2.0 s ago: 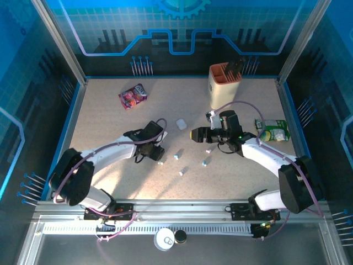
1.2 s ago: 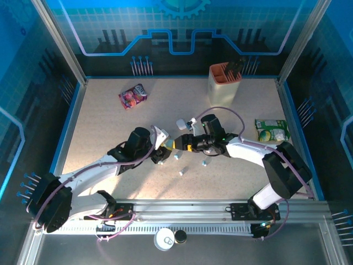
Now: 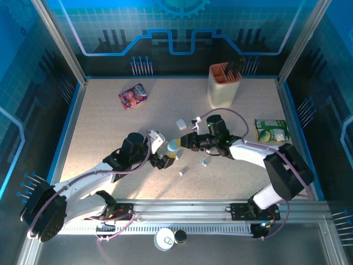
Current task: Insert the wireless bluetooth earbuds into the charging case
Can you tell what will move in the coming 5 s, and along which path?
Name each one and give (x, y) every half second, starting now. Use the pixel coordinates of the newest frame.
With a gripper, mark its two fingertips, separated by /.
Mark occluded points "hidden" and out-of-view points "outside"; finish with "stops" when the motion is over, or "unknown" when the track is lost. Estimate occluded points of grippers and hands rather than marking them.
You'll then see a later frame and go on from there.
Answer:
blue charging case: (174, 145) (181, 137) (180, 134) (177, 132) (177, 132) (177, 132) (178, 133) (181, 138) (182, 145) stops
robot's left gripper: (164, 141)/(175, 156) (170, 137)/(179, 154) (177, 132)/(184, 150) (178, 129)/(183, 143) (179, 129)/(183, 141) (179, 130)/(183, 140) (180, 131)/(183, 138) (182, 137)/(184, 144) (183, 146)/(184, 153) (183, 147)/(184, 154) (182, 149)/(183, 156)
robot's right gripper: (177, 144)/(179, 145) (186, 135)/(186, 136) (187, 134)/(186, 135) (184, 131)/(183, 133) (184, 132)/(183, 133) (184, 132)/(183, 134) (184, 132)/(184, 134) (193, 130)/(194, 132) (186, 150)/(194, 135) (187, 148)/(196, 131) (196, 133)/(208, 122)

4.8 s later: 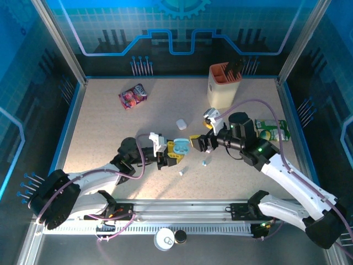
blue charging case: (181, 147) (178, 146) (174, 144) stops
robot's left gripper: (183, 148)/(184, 155) (180, 148)/(181, 155) (176, 145)/(177, 152) stops
robot's right gripper: (191, 137)/(203, 124) (207, 133)/(220, 130) (192, 154)/(202, 153) (169, 154)/(178, 153) (168, 154)/(176, 153) (171, 158)/(176, 157) (173, 161)/(176, 160) (174, 159)/(177, 159) (190, 145)/(192, 145) (204, 144)/(206, 144) (208, 141)/(210, 142)

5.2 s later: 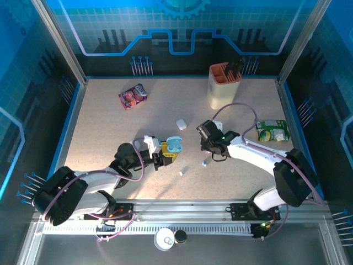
blue charging case: (174, 145) (175, 145) (173, 139) (173, 137) (173, 137) (173, 137) (173, 137) (173, 137) (173, 138) (171, 137) (163, 134)
blue earbud: hidden hidden hidden hidden hidden hidden (171, 140) (171, 141) (170, 141) (169, 141) (162, 138)
robot's left gripper: (176, 147)/(178, 153) (176, 146)/(178, 153) (174, 141)/(177, 146) (174, 138)/(177, 144) (174, 138)/(177, 143) (174, 138)/(177, 143) (174, 138)/(177, 144) (174, 139)/(177, 145) (173, 139)/(176, 145) (173, 140)/(176, 146) (163, 135)/(167, 140)
robot's right gripper: (208, 143)/(211, 143) (207, 141)/(209, 141) (193, 133)/(196, 133) (174, 134)/(177, 134) (170, 137)/(173, 137) (170, 137)/(177, 135) (206, 141)/(214, 140) (203, 161)/(211, 161) (198, 162)/(205, 162) (197, 160)/(204, 159) (200, 158)/(207, 155)

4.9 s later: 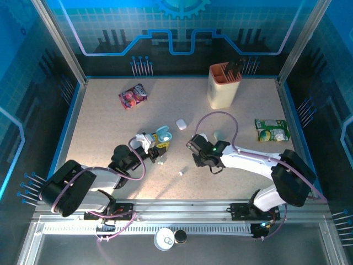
blue charging case: (164, 134) (161, 132) (161, 132) (165, 137) (170, 143) (173, 148) (173, 148) (173, 147) stops
blue earbud: (163, 139) (159, 136) (159, 136) (163, 141) (167, 146) (170, 150) (170, 151) (170, 149) stops
robot's left gripper: (164, 136)/(168, 141) (161, 134)/(166, 138) (161, 134)/(166, 138) (165, 138)/(168, 143) (173, 146)/(175, 153) (174, 150)/(176, 156) (175, 150)/(176, 157) (175, 149)/(176, 155) stops
robot's right gripper: (199, 158)/(207, 155) (201, 161)/(206, 158) (203, 163)/(206, 161) (197, 157)/(199, 155) (183, 148)/(185, 146) (178, 148)/(179, 147) (176, 146)/(178, 145) (177, 148)/(178, 147) (176, 149)/(180, 146) (177, 143)/(182, 138) (171, 139)/(176, 135)

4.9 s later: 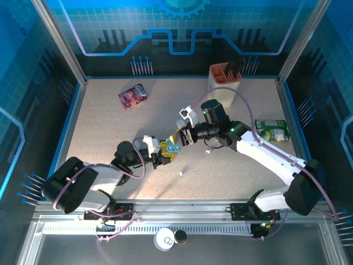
blue charging case: (173, 145) (173, 144) (172, 141) (172, 139) (180, 140) (191, 144) hidden hidden hidden hidden hidden
robot's left gripper: (175, 147)/(177, 153) (174, 143)/(176, 149) (173, 138)/(175, 144) (174, 138)/(176, 144) (172, 133)/(179, 150) (162, 134)/(173, 151) (149, 132)/(165, 142) (128, 138)/(146, 135) (129, 145)/(143, 139) (131, 147)/(141, 144) (133, 147)/(140, 145)
robot's right gripper: (171, 138)/(177, 134) (175, 142)/(179, 138) (176, 140)/(182, 141) (174, 140)/(176, 141) (177, 140)/(178, 140) (193, 144)/(195, 144) (194, 147)/(201, 148) (189, 140)/(201, 138) stops

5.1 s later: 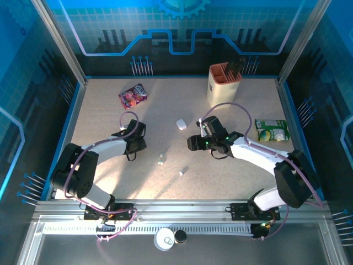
white oval charging case: hidden (149, 135) (159, 140) (172, 147) (174, 148) (174, 148) (174, 148) (174, 149) (177, 146) (183, 138) (186, 131)
robot's left gripper: (134, 146)/(140, 144) (141, 137)/(148, 137) (169, 145)/(173, 151) (175, 147)/(178, 153) (176, 147)/(179, 154) (176, 147)/(179, 154) (175, 148)/(178, 155) (175, 149)/(178, 155) (173, 140)/(181, 156) (176, 137)/(184, 152) (182, 129)/(189, 143)
robot's right gripper: (190, 143)/(202, 141) (192, 137)/(203, 136) (187, 136)/(196, 136) (180, 143)/(187, 144) (177, 147)/(183, 147) (177, 148)/(182, 148) (177, 147)/(181, 147) (178, 146)/(180, 147) (180, 143)/(182, 143) (188, 134)/(189, 135) (192, 128)/(192, 129)

